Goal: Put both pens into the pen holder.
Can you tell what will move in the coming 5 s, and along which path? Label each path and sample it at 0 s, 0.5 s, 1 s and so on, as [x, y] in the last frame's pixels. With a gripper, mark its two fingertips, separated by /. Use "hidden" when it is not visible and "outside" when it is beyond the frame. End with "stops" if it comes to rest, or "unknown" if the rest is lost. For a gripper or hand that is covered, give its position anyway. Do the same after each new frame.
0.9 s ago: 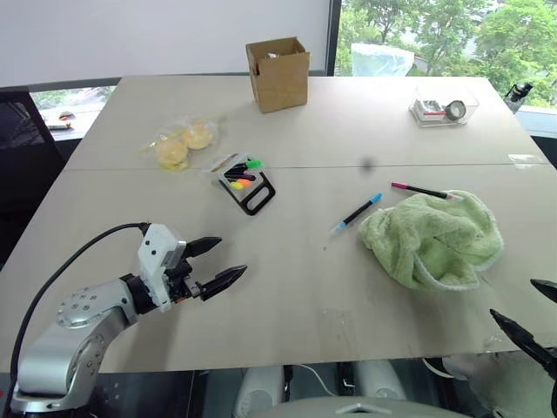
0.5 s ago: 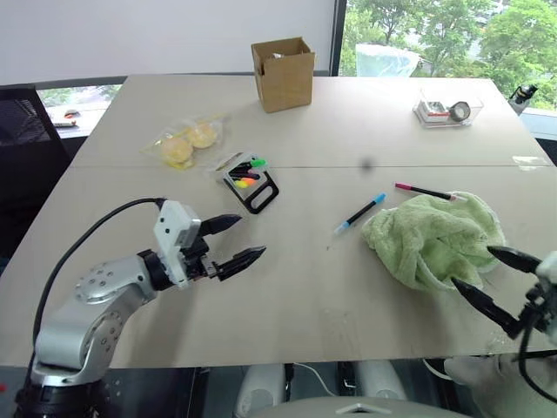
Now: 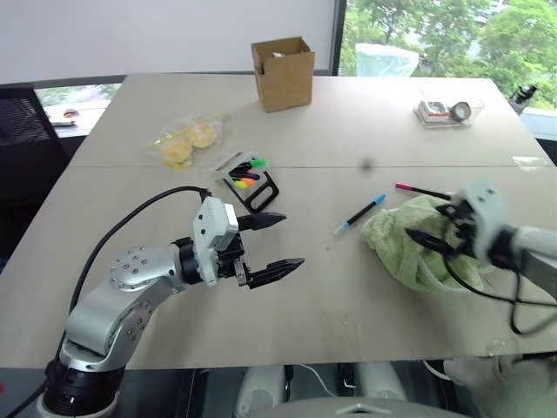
green towel: [434, 241] [439, 253] [482, 244] [541, 205] [549, 212] [544, 233] [540, 249] [540, 249] [540, 249] [540, 249] hidden
black pen with pink end: [428, 192] [434, 200] [447, 199] [450, 199] [450, 199] [450, 199] [450, 199] [410, 194] [370, 189] [318, 165] [265, 162]
left gripper: [286, 217]/[305, 259] [286, 215]/[306, 257] [288, 209]/[308, 249] [288, 206]/[308, 246] [290, 202]/[310, 243] [292, 196]/[312, 240] [296, 190]/[316, 235] [318, 176]/[329, 205] [339, 162]/[343, 175] [326, 134]/[323, 138] [285, 139]/[290, 148]
right gripper: [435, 208]/[405, 230] [437, 236]/[427, 243] [496, 226]/[494, 230] outside outside outside [453, 189]/[433, 201] [412, 188]/[398, 198] [370, 188]/[362, 195] [360, 175]/[342, 196] [379, 163]/[354, 199]

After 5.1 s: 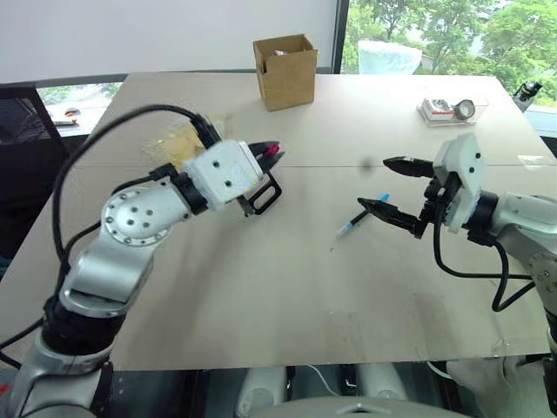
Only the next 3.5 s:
black pen with pink end: [255, 164] [246, 171] hidden hidden [244, 175] [244, 175] [244, 175] hidden
black pen with blue end: [361, 215] [361, 215] [361, 215] [361, 215] [362, 213] [350, 164] [305, 108] [268, 159]
left gripper: [278, 143]/[285, 152] [270, 156]/[274, 165] [297, 152]/[314, 183] [374, 177]/[402, 197] [364, 200]/[377, 209] [348, 161]/[352, 167] [306, 105]/[309, 112] [275, 153]/[279, 159]
right gripper: [382, 161]/[357, 199] [381, 170]/[359, 214] [408, 180]/[380, 223] [471, 203]/[429, 240] [474, 209]/[429, 243] [455, 194]/[412, 233] [422, 174]/[386, 218] [408, 177]/[378, 221]

